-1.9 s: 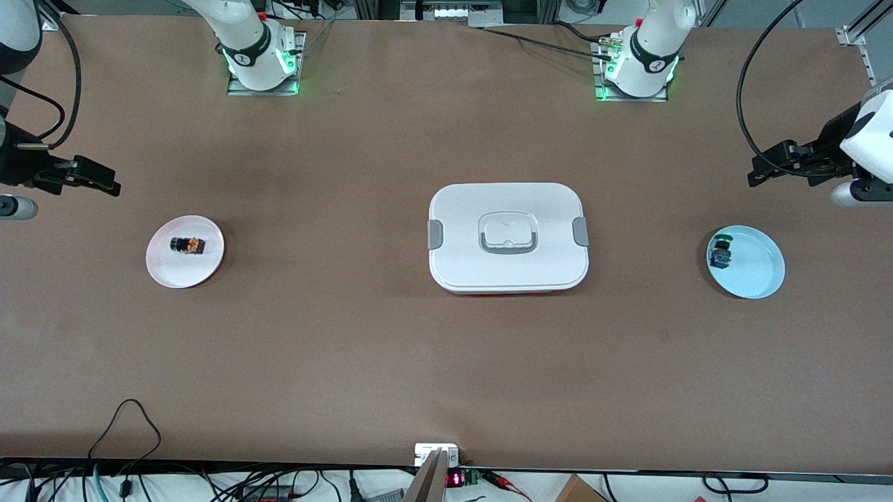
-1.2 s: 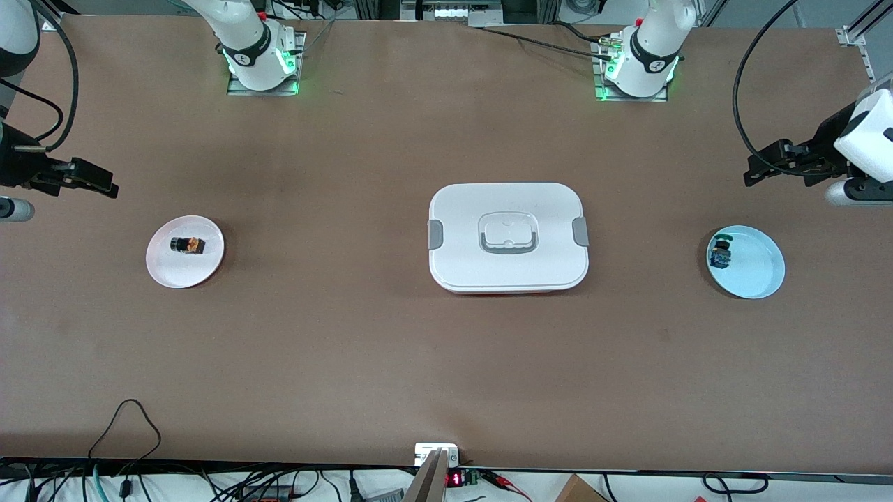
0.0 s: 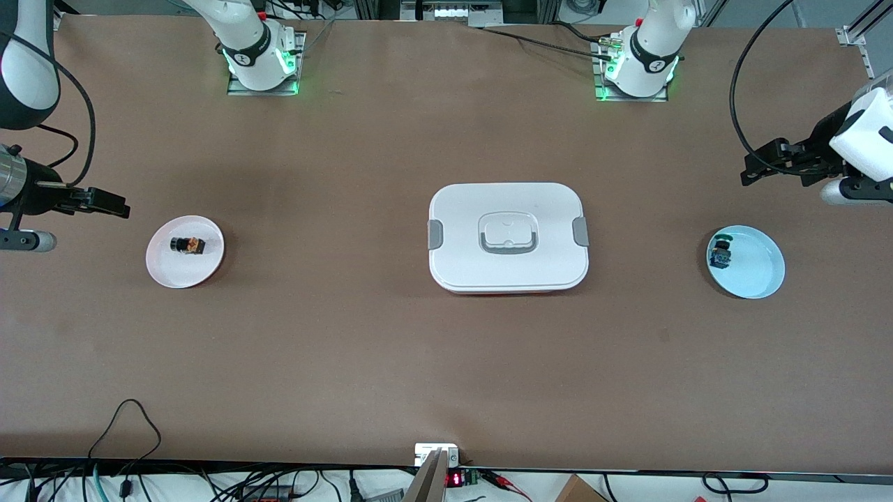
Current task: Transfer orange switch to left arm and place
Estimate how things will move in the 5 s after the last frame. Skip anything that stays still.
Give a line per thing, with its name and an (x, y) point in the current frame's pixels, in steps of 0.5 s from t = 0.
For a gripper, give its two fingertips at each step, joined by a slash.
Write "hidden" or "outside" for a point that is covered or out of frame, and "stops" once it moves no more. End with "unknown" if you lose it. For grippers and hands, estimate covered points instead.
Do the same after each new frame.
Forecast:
robot's left gripper: (745, 180)/(800, 181) (745, 180)/(800, 181) (745, 180)/(800, 181) (745, 180)/(800, 181) (746, 180)/(800, 181) (765, 183)/(822, 181) stops
robot's right gripper: (75, 210)/(125, 213) (63, 207)/(115, 210) (63, 206)/(115, 209) (78, 214)/(127, 217) (98, 239)/(144, 242) (119, 251)/(160, 256) (143, 252)/(181, 256) (147, 257)/(186, 258) (157, 257)/(195, 257) (169, 252)/(206, 252) (169, 250)/(205, 250)

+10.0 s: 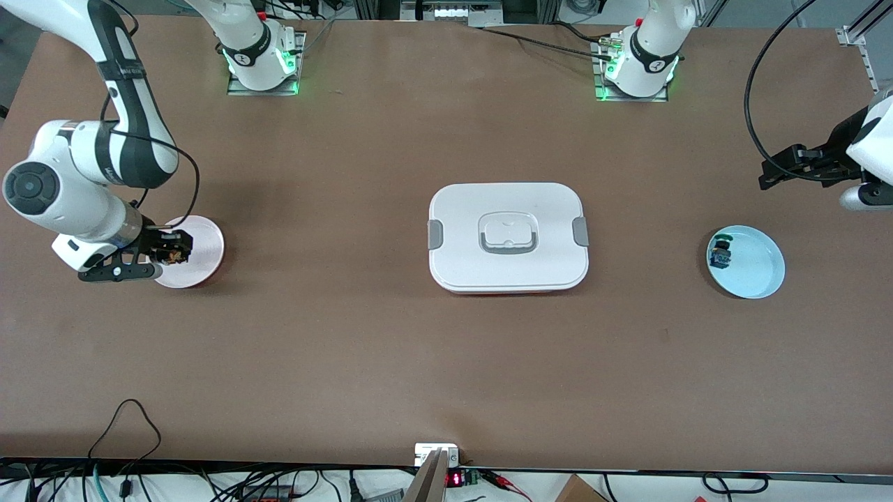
orange and black switch: (174, 248) (200, 247) (256, 235) (316, 217) (390, 178) (447, 164) (471, 160) (499, 143) (509, 133) (516, 130) (518, 129)
robot's left gripper: (763, 184)/(820, 183) (763, 184)/(820, 183) (768, 185)/(824, 183) (763, 190)/(817, 187) (721, 152)/(743, 160) (677, 181)/(659, 184) (576, 165)/(567, 172) (539, 154)/(536, 172) (520, 144)/(520, 163) (507, 124)/(511, 141) (514, 117)/(516, 132)
robot's right gripper: (154, 252)/(186, 251) (176, 254)/(209, 243) (232, 244)/(262, 226) (301, 238)/(324, 209) (389, 195)/(404, 158) (444, 187)/(452, 146) (476, 184)/(483, 140) (501, 167)/(507, 122) (514, 156)/(518, 111) (520, 151)/(525, 106) (522, 150)/(526, 107)

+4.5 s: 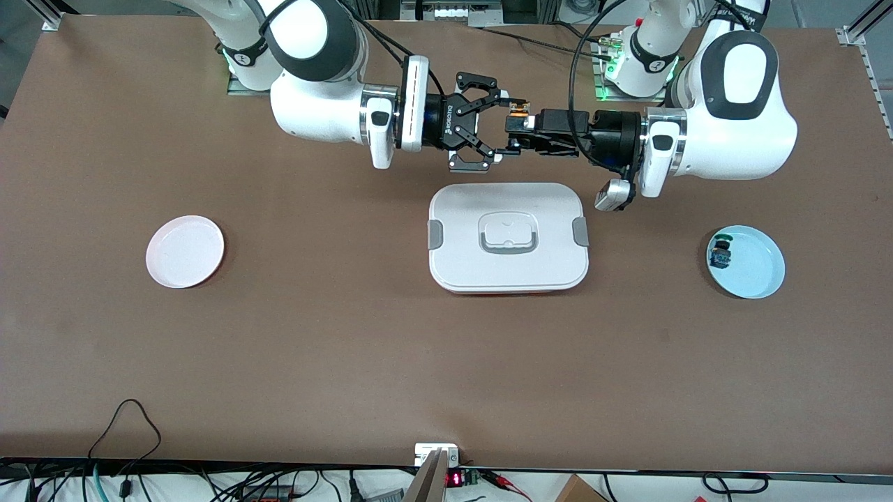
orange and black switch: (516, 130) (519, 129) (521, 129) (524, 128) (558, 124) (680, 150) (753, 185) (774, 223) (768, 239) (758, 251) (755, 255)
robot's left gripper: (507, 124)/(511, 141) (515, 117)/(518, 132) (520, 118)/(522, 126) (521, 118)/(523, 126) (558, 118)/(560, 125) (679, 143)/(689, 148) (748, 182)/(765, 185) (771, 218)/(789, 222) (753, 239)/(770, 242) (749, 251)/(766, 253) (750, 253)/(766, 255)
robot's right gripper: (520, 150)/(525, 106) (522, 150)/(526, 107) (523, 150)/(528, 106) (521, 153)/(526, 105) (492, 183)/(502, 126) (459, 198)/(471, 141) (414, 210)/(420, 153) (354, 212)/(354, 157) (320, 209)/(326, 160) (291, 210)/(310, 178) (246, 210)/(280, 191)

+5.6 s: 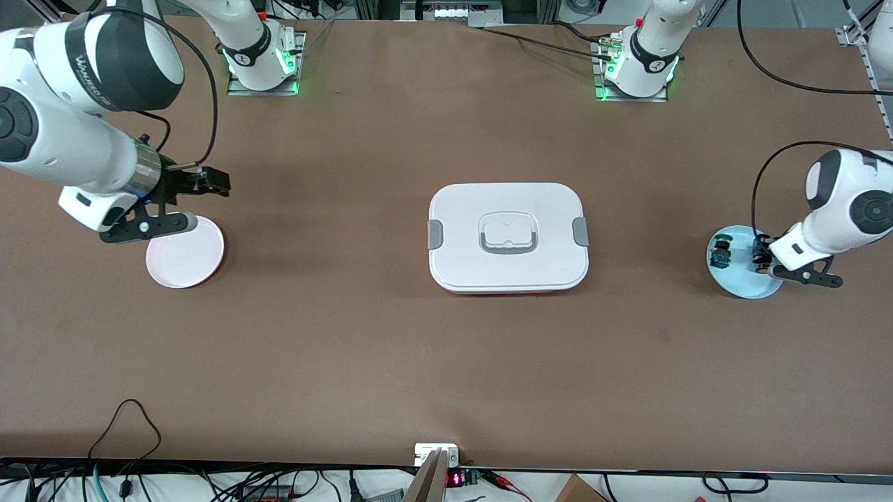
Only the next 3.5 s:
robot's left gripper: (760, 252)/(787, 257) (780, 254)/(826, 263) (792, 251)/(845, 263) (762, 249)/(816, 266) (780, 221)/(838, 230) (802, 174)/(857, 175) (788, 158)/(842, 157) (786, 158)/(841, 157)
robot's right gripper: (175, 200)/(223, 192) (91, 196)/(144, 199) (43, 197)/(102, 201) (53, 205)/(107, 208) (53, 197)/(107, 201) (56, 194)/(110, 198) (51, 193)/(106, 196) (49, 192)/(104, 196)

